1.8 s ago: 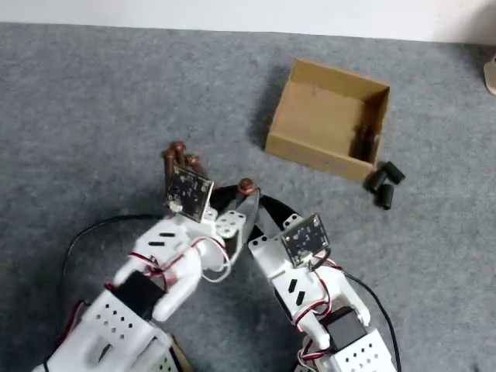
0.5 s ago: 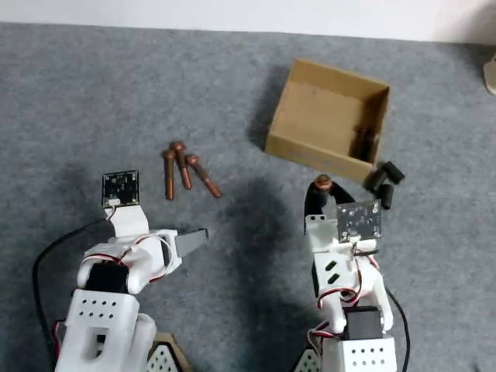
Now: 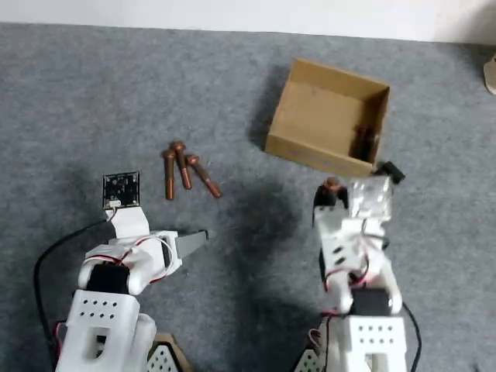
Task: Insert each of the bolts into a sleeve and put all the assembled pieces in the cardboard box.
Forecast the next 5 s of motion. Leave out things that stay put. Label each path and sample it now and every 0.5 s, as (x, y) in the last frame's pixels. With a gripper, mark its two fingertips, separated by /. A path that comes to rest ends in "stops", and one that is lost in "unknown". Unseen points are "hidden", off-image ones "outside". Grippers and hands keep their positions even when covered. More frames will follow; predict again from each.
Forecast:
copper bolt: (330, 192) (342, 138) hidden hidden (336, 138) stops
black sleeve: (328, 198) (340, 140) hidden hidden (336, 140) stops
black sleeve: (377, 180) hidden hidden hidden hidden (377, 180) (377, 180) (376, 180) (373, 182) (369, 185) (365, 187)
black sleeve: hidden hidden hidden hidden hidden (385, 196) (385, 196) (385, 196) (383, 199) (381, 202) (379, 209)
left gripper: (143, 229)/(207, 234) (144, 232)/(208, 236) (144, 230)/(208, 233) (144, 230)/(208, 233) (144, 230)/(208, 233) (144, 230)/(208, 233) (144, 230)/(208, 233) (144, 231)/(208, 234) (144, 231)/(208, 234) (144, 231)/(208, 235) (137, 221)/(199, 224)
right gripper: (320, 190)/(340, 188) (332, 137)/(350, 137) (353, 129)/(370, 130) (345, 137)/(364, 140) (351, 131)/(377, 135) (378, 148)/(404, 154) (385, 168)/(408, 163) (385, 177)/(404, 168) (383, 179)/(400, 171) (382, 180)/(397, 172) (379, 196)/(394, 190)

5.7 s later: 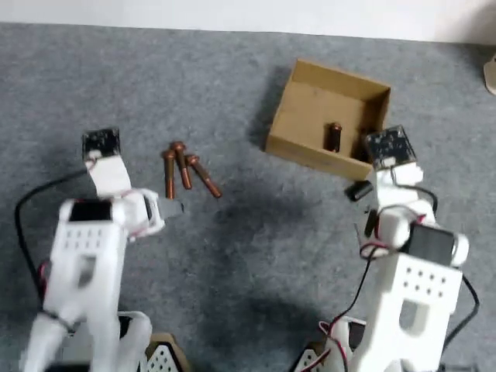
copper bolt: (170, 174) (170, 174) (170, 174) (169, 178) (168, 182) (167, 187) (177, 175) (194, 168) (217, 165) (240, 163) (247, 158)
black sleeve: hidden hidden hidden hidden hidden (362, 221) (306, 218) (280, 210) (273, 199) (266, 189) (264, 186)
left gripper: (124, 203)/(183, 205) (127, 179)/(174, 180) (146, 173)/(182, 170) (154, 174)/(181, 171) (159, 176)/(177, 174) (164, 177)/(173, 177) (174, 159)/(186, 159) (191, 151)/(203, 150) (211, 149)/(225, 148) (232, 148)/(246, 145) (236, 144)/(252, 142)
right gripper: (374, 225)/(391, 221) (363, 245)/(382, 241) (360, 252)/(379, 247) (357, 243)/(377, 239) (355, 231)/(375, 228) (352, 219)/(373, 216) (297, 216)/(316, 211) (271, 209)/(289, 203) (264, 201)/(282, 193) (256, 192)/(275, 183) (255, 189)/(274, 181)

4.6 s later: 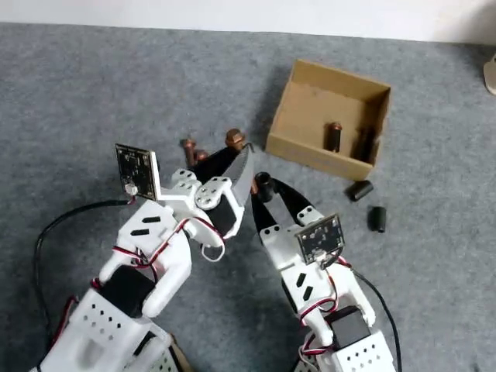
copper bolt: (245, 162) (247, 158) (245, 160) (245, 169) (258, 185) (294, 183) (312, 181) (322, 181) (344, 135) (346, 130) (342, 135)
black sleeve: (264, 187) (262, 187) (253, 195) (253, 195) hidden (292, 190) (310, 189) (319, 191) (343, 140) (345, 134) (342, 139)
left gripper: (236, 147)/(250, 145) (236, 145)/(252, 142) (236, 146)/(251, 144) (237, 155)/(252, 154) (236, 176)/(259, 181) (196, 197)/(233, 200) (167, 203)/(202, 200) (165, 214)/(200, 210) stops
right gripper: (255, 190)/(274, 181) (253, 190)/(272, 182) (244, 195)/(261, 187) (244, 195)/(261, 187) (251, 195)/(269, 187) (284, 189)/(303, 183) (302, 185)/(321, 181) (311, 187)/(330, 184) (335, 136)/(353, 136) (343, 129)/(364, 129) (348, 132)/(373, 133)

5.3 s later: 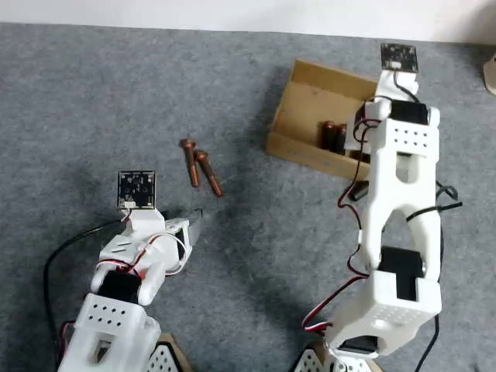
copper bolt: (340, 139) (347, 141) (351, 142) (351, 142) (351, 142) (350, 142) hidden hidden (350, 142) stops
copper bolt: (191, 162) (191, 162) (191, 162) (191, 162) (191, 162) (191, 162) (191, 162) (192, 162) (192, 166) (183, 176) (209, 163)
black sleeve: (340, 142) (346, 145) (350, 145) (350, 145) (350, 145) (350, 145) hidden hidden (350, 145) stops
black sleeve: (359, 190) (359, 190) (359, 190) (359, 190) (360, 190) hidden hidden hidden (301, 194) (284, 201) (270, 211)
left gripper: (166, 212)/(201, 210) (166, 212)/(201, 210) (166, 212)/(201, 210) (164, 209)/(200, 206) (160, 200)/(196, 196) (163, 187)/(197, 185) (170, 174)/(199, 172) (178, 162)/(201, 162) (187, 163)/(197, 164) (179, 169)/(189, 169) (206, 153)/(216, 152)
right gripper: (350, 134)/(378, 136) (356, 168)/(381, 177) (352, 184)/(373, 197) (352, 183)/(370, 196) (355, 184)/(368, 195) (331, 190)/(347, 196) (323, 185)/(340, 187) (312, 182)/(330, 181) (292, 191)/(311, 187) (275, 199)/(293, 192) (261, 209)/(279, 202)

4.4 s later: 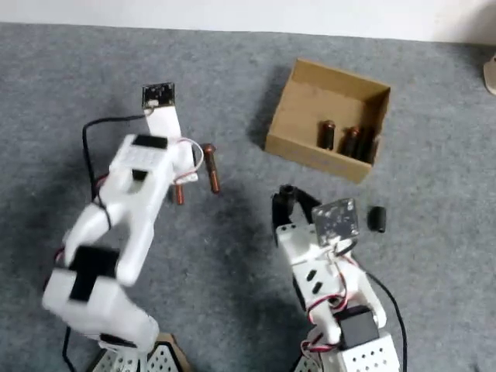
copper bolt: (178, 178) (204, 165) (225, 155) (233, 149) (238, 154) (244, 171) (243, 162) (245, 142) (258, 158) (254, 161) (255, 164)
black sleeve: (287, 199) (273, 209) (263, 207) (257, 199) (251, 204) (259, 199) (261, 197) (260, 198) (260, 198) (258, 202) (256, 204)
left gripper: (174, 172)/(184, 172) (200, 157)/(211, 156) (221, 145)/(232, 144) (229, 138)/(241, 137) (234, 143)/(246, 142) (240, 162)/(252, 161) (239, 152)/(251, 151) (240, 131)/(253, 129) (254, 146)/(267, 146) (250, 150)/(262, 150) (250, 153)/(263, 154)
right gripper: (277, 197)/(296, 191) (264, 207)/(282, 200) (254, 206)/(272, 198) (248, 198)/(265, 188) (242, 201)/(259, 192) (250, 196)/(267, 187) (251, 196)/(269, 186) (250, 196)/(268, 187) (250, 196)/(268, 187) (248, 198)/(266, 189) (246, 201)/(264, 192)

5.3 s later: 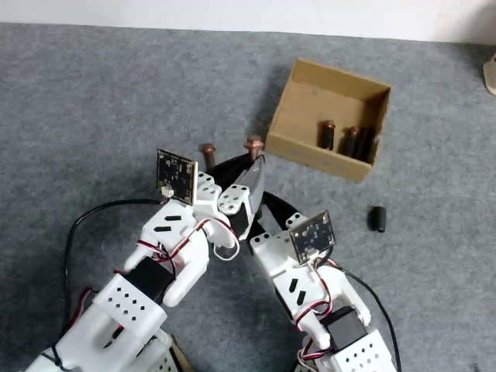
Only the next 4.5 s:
copper bolt: (329, 136) (329, 136) (329, 136) (329, 136) hidden hidden (315, 136) (311, 138) (305, 140) (301, 141)
black sleeve: (328, 139) (328, 139) (328, 139) (328, 139) hidden hidden (315, 138) (311, 139) (306, 140) (303, 141)
copper bolt: (255, 165) (250, 200) (286, 202) (314, 192) (329, 133) (328, 122) (323, 124) (317, 127) (311, 130) (308, 132)
black sleeve: (254, 205) hidden (293, 210) (313, 198) hidden hidden (322, 125) (317, 127) (311, 129) (307, 130)
left gripper: (251, 155)/(263, 156) (222, 184)/(268, 196) (153, 215)/(206, 221) (142, 226)/(196, 230) stops
right gripper: (244, 202)/(263, 193) (243, 206)/(262, 198) (277, 207)/(297, 200) (303, 193)/(323, 190) (319, 133)/(338, 132) (324, 123)/(345, 123) (325, 126)/(351, 127) (342, 152)/(369, 154) (363, 182)/(390, 186) (375, 201)/(403, 205)

